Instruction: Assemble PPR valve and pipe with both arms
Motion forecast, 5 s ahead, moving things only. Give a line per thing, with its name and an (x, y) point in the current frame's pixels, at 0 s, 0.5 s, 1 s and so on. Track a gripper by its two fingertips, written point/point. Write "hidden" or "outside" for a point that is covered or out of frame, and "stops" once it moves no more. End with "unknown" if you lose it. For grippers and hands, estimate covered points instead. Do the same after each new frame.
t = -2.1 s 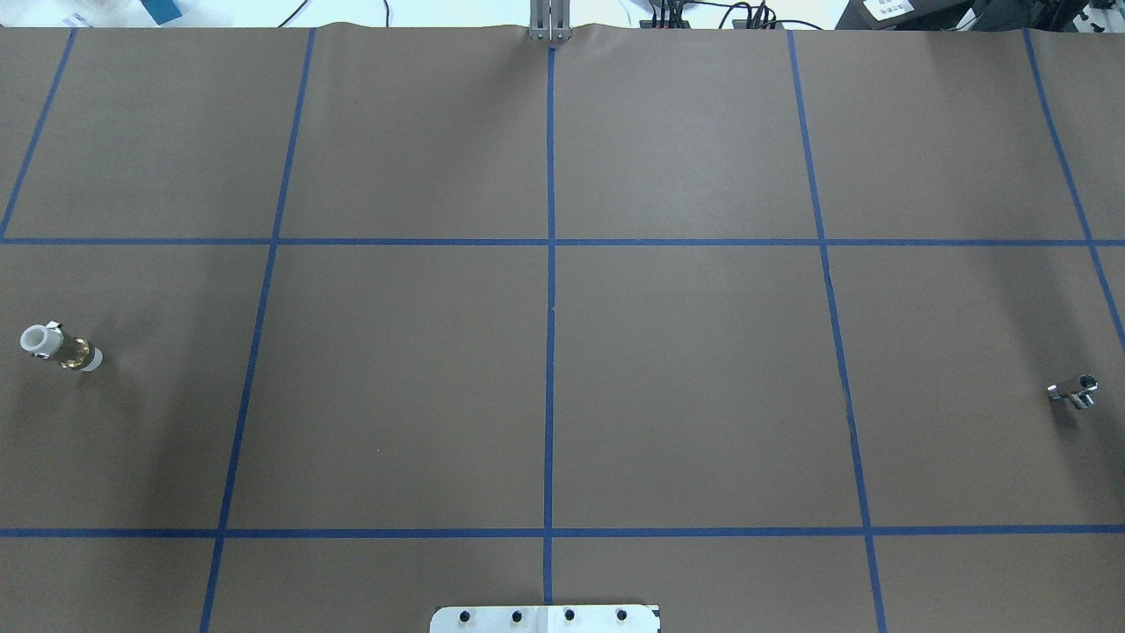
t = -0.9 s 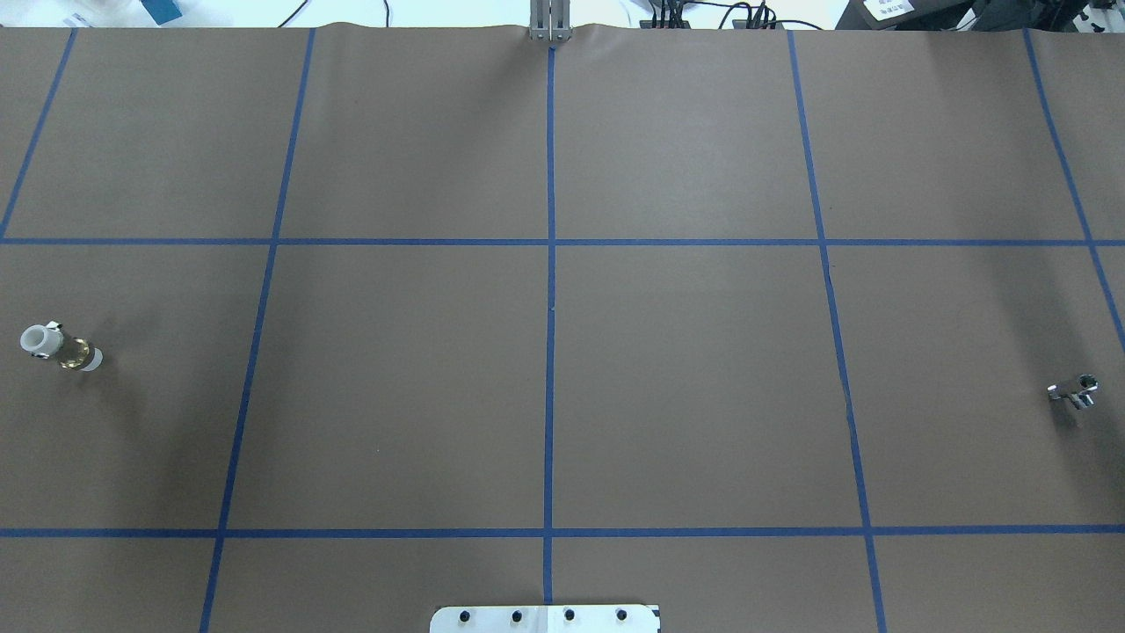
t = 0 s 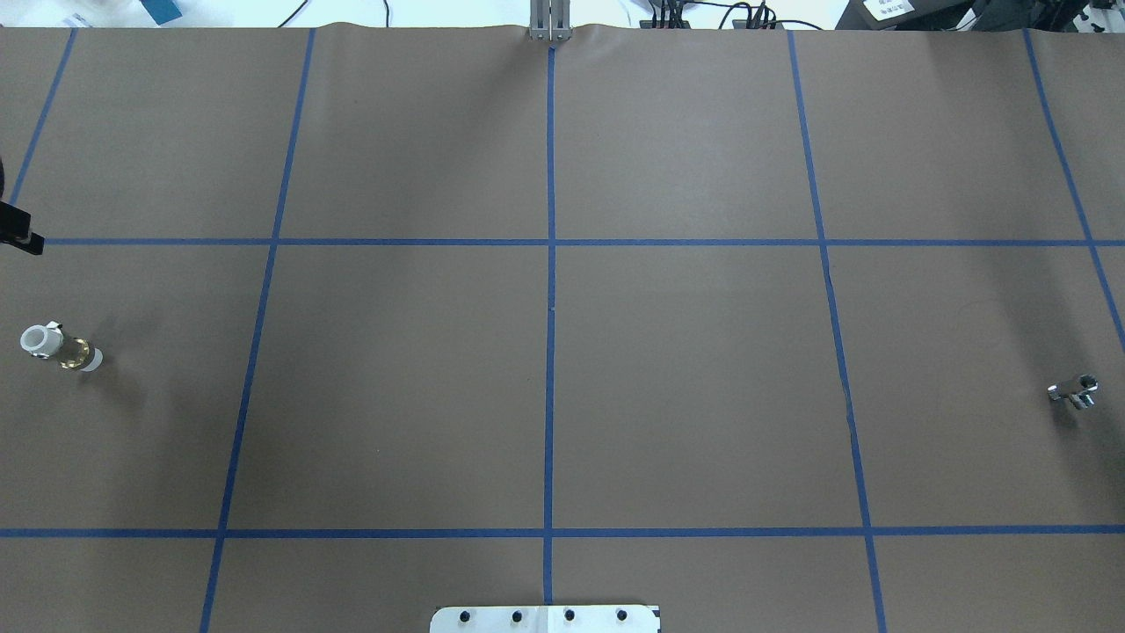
white and brass PPR valve: (62, 348) (62, 348) (62, 348) (62, 348) (62, 348) (62, 348) (62, 348) (62, 348) (63, 348) (87, 339) (209, 308)
robot's left gripper: outside/(32, 245) outside/(63, 288) outside/(63, 308) outside/(72, 328) (1, 341)/(75, 338) (4, 343)/(76, 339) (16, 345)/(73, 342) (22, 345)/(76, 343) (39, 347)/(74, 345) (55, 345)/(90, 344) (128, 290)/(167, 288)

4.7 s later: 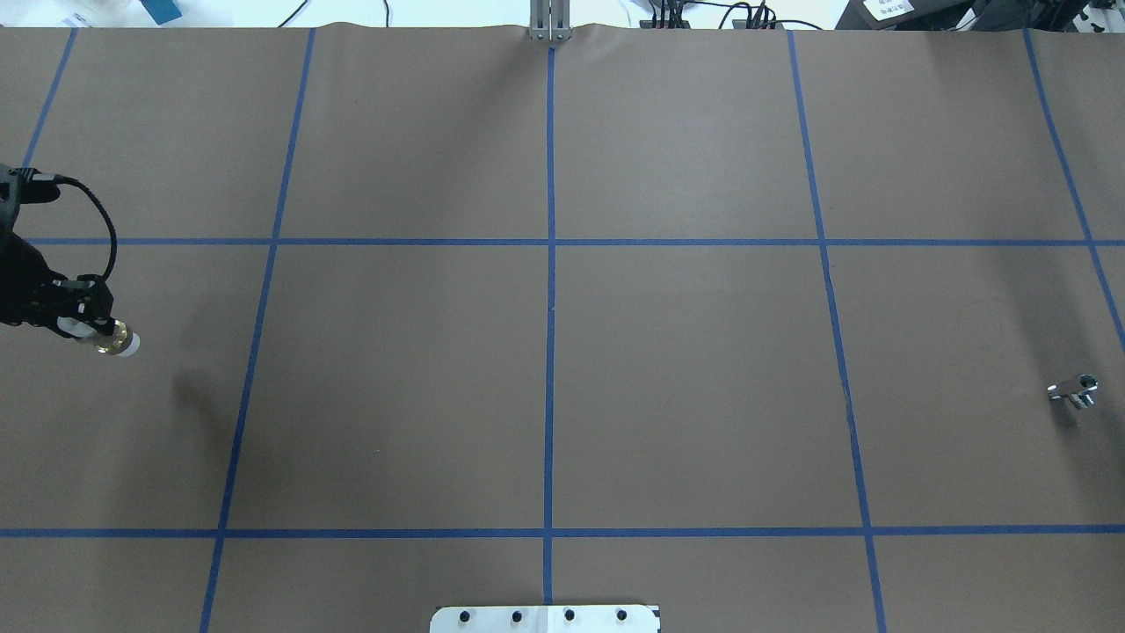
white and brass PPR valve: (100, 334) (282, 290) (448, 252) (506, 255) (550, 260) (550, 272) (550, 276) (550, 281) stops
robot's left gripper: (73, 329)/(109, 328) (205, 277)/(245, 275) (443, 246)/(481, 241) (517, 232)/(551, 227) (531, 265)/(562, 263) (531, 271)/(562, 269) (533, 277)/(565, 275) (533, 283)/(565, 281) (515, 278)/(580, 275) (505, 244)/(574, 239) (369, 216)/(439, 217)
robot's right gripper: outside outside outside outside outside outside outside outside outside outside (1113, 242)/outside

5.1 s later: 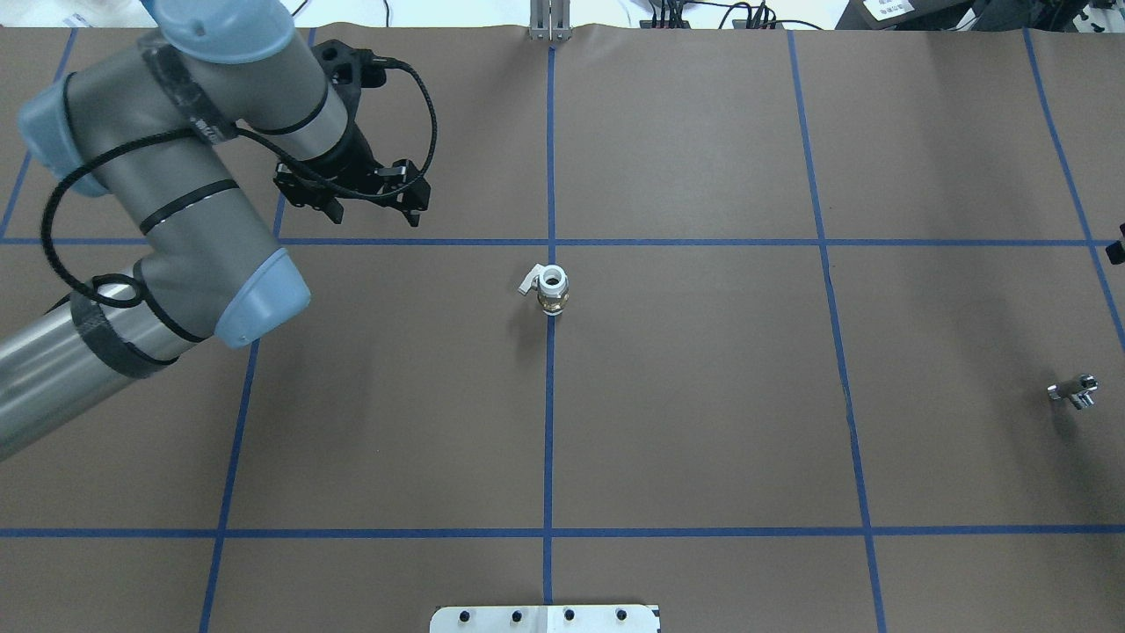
robot's left gripper: (345, 216)/(415, 219) (313, 220)/(384, 225) stops
robot's right gripper: (1109, 257)/outside (1083, 339)/outside (1061, 366)/outside (1056, 376)/(1120, 365) (1046, 379)/(1109, 367) (1042, 384)/(1099, 373) (1049, 386)/(1079, 380) (1050, 387)/(1079, 381) (1050, 392)/(1081, 385) (1048, 393)/(1079, 386) (1051, 391)/(1072, 386)

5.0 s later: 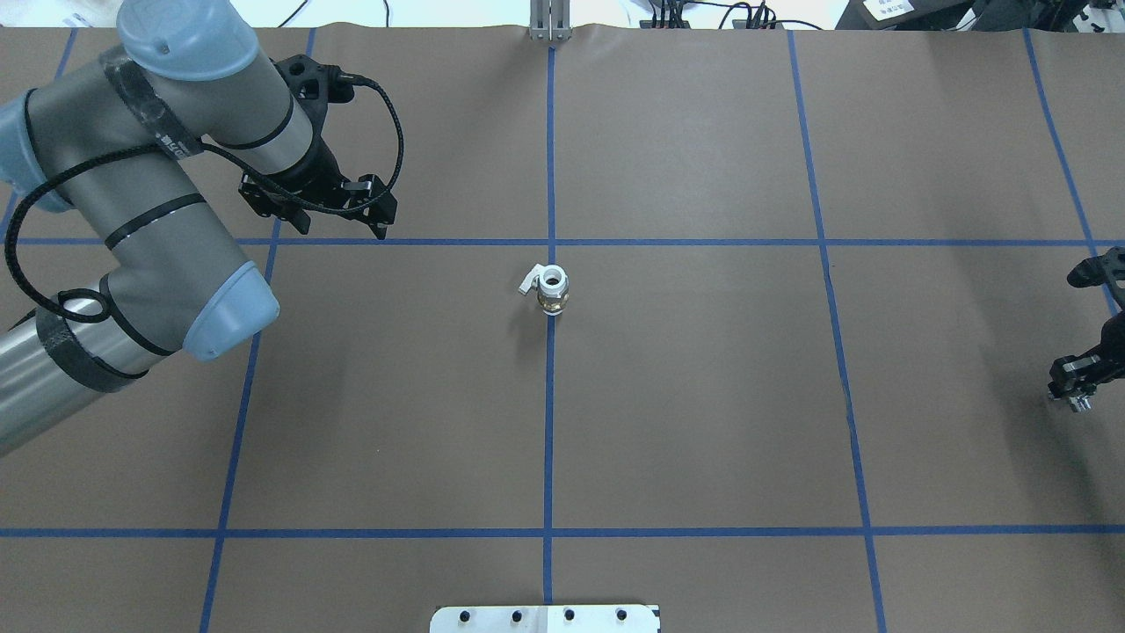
chrome pipe fitting: (1072, 394) (1074, 377) (969, 304) (855, 226) (734, 175) (617, 200) hidden hidden hidden hidden hidden
robot's left gripper: (310, 226)/(380, 231) (310, 226)/(380, 232) (303, 229)/(372, 235) (255, 229)/(321, 245) (134, 204)/(197, 230) (89, 199)/(151, 226) stops
robot's right gripper: (1051, 391)/(1072, 387) (1053, 375)/(1070, 372) (1021, 295)/(1039, 294) (899, 194)/(921, 195) (709, 169)/(732, 173) (593, 202)/(614, 207) (550, 234)/(571, 237) (541, 255)/(562, 257) (542, 261)/(562, 263) stops

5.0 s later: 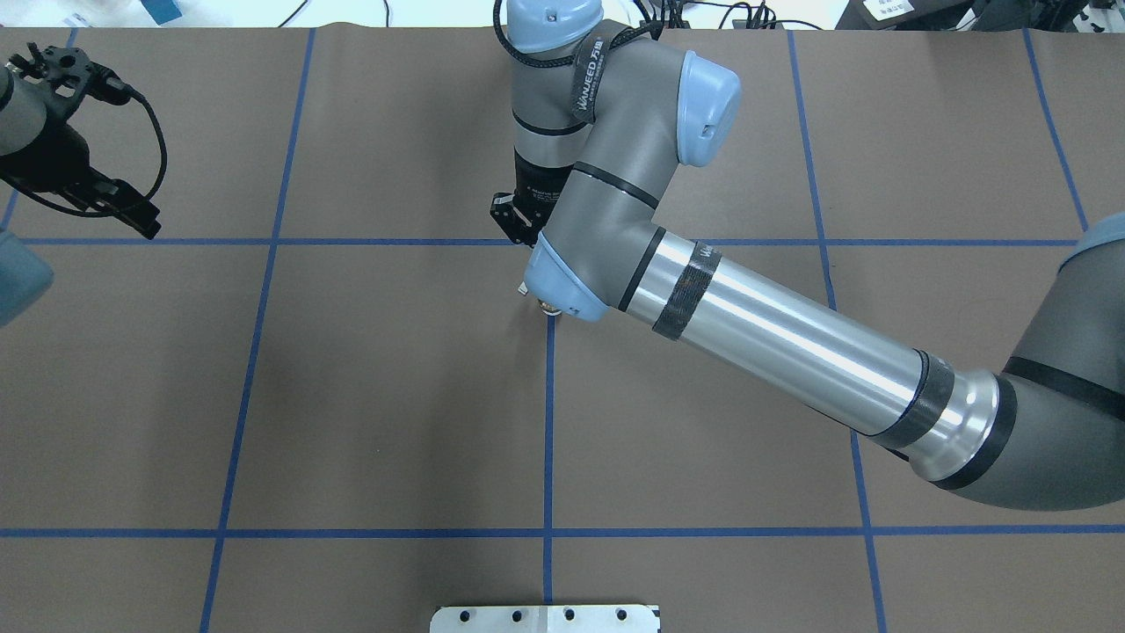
robot's left gripper: (90, 204)/(152, 231) (90, 204)/(152, 231) (90, 204)/(152, 231) (89, 204)/(152, 231) (89, 204)/(152, 231) (90, 204)/(152, 231) (90, 204)/(152, 231) (89, 204)/(152, 231) (90, 205)/(152, 232) (89, 206)/(152, 233) (72, 189)/(136, 216)
robot's right gripper: (540, 263)/(560, 265) (540, 266)/(560, 268) (540, 268)/(560, 270) (540, 268)/(561, 270) (540, 271)/(561, 273) (541, 275)/(561, 276) (542, 275)/(562, 277) (539, 274)/(562, 276) (533, 273)/(568, 276) (505, 224)/(575, 235) (591, 145)/(668, 161)

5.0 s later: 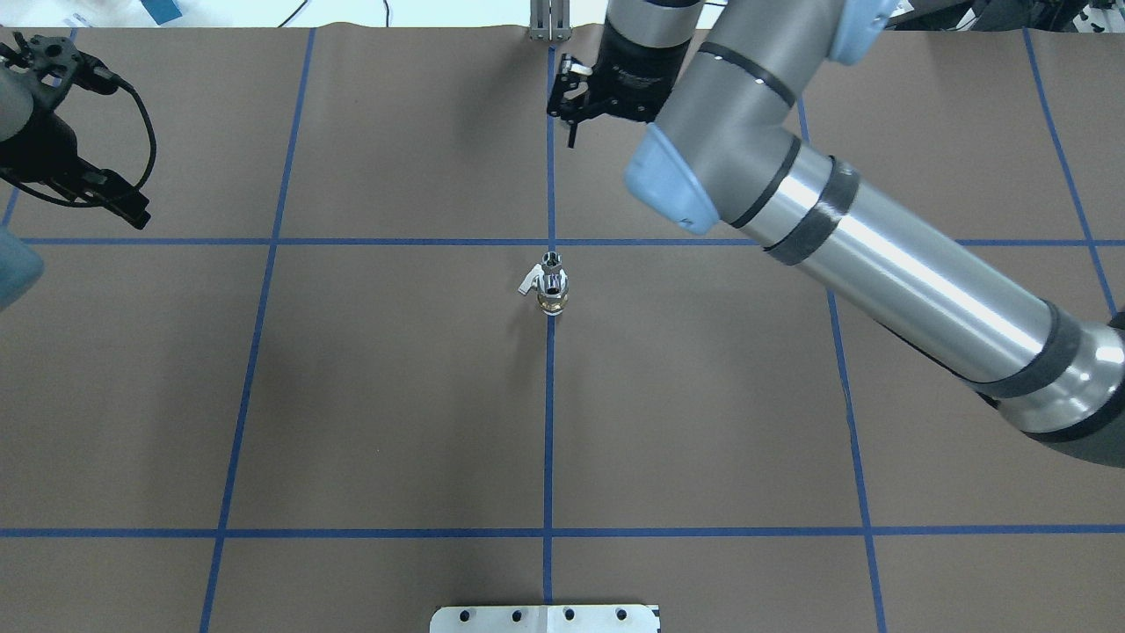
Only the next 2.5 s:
robot's left gripper: (77, 193)/(140, 220) outside outside outside stops
robot's right gripper: (577, 148)/(653, 164) (877, 138)/(955, 132) (1123, 186)/outside outside outside outside

